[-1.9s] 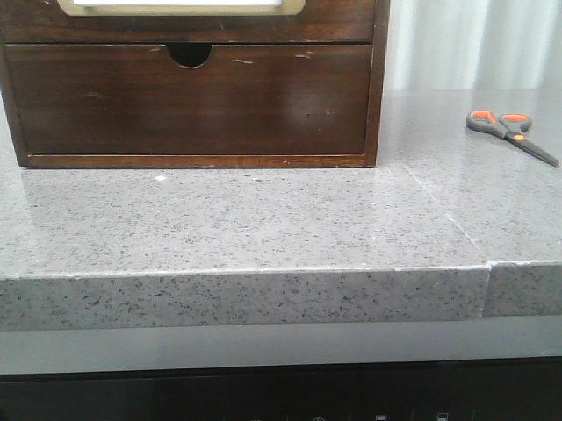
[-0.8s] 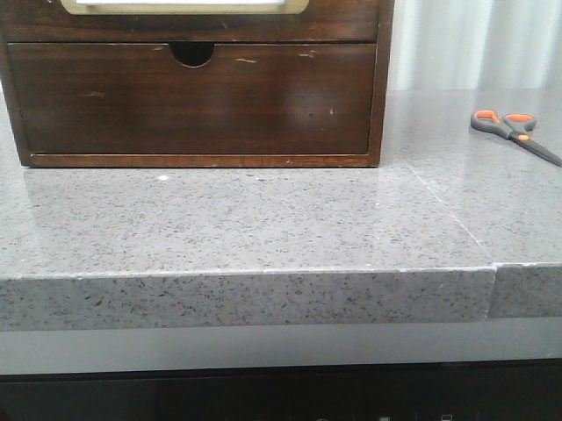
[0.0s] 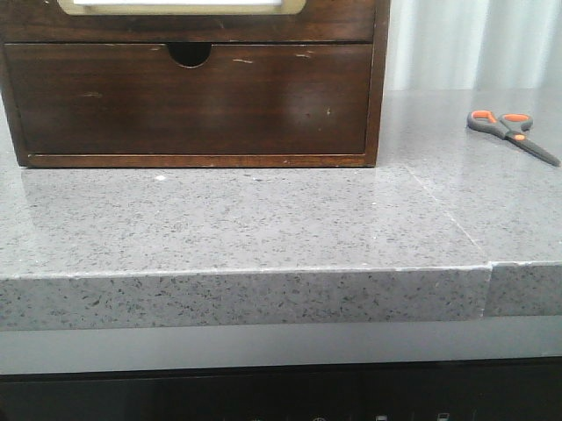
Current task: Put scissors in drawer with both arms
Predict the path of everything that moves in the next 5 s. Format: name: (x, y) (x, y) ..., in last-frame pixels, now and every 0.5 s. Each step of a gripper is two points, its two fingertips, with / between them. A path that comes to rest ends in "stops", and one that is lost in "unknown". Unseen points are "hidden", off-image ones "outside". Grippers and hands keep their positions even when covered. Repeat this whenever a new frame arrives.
wooden drawer with white handle: (188, 19) (188, 19) (188, 19) (188, 19) (188, 19) (188, 19) (188, 19) (190, 19) (206, 25) (215, 35) (215, 36)
left gripper: outside outside outside outside outside outside (109, 20)/(98, 2) (104, 16)/(94, 0) (47, 18)/(37, 2) outside outside

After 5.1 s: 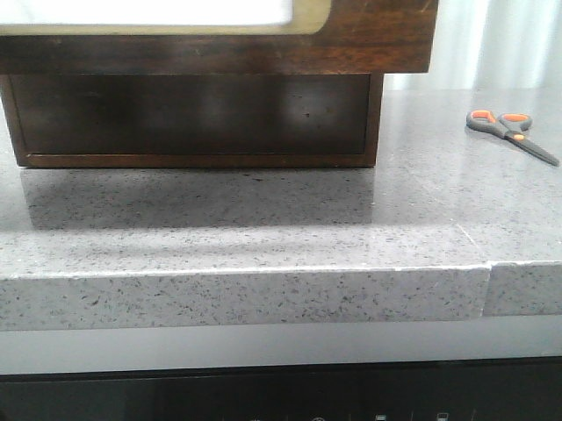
gray and orange scissors: (510, 133) (510, 133) (510, 133) (510, 133) (510, 133) (510, 133) (510, 133) (505, 133) (508, 89) hidden hidden
right gripper: outside outside outside outside outside outside (509, 149)/(541, 145) (514, 148)/(533, 145) (524, 103)/(539, 103) outside outside

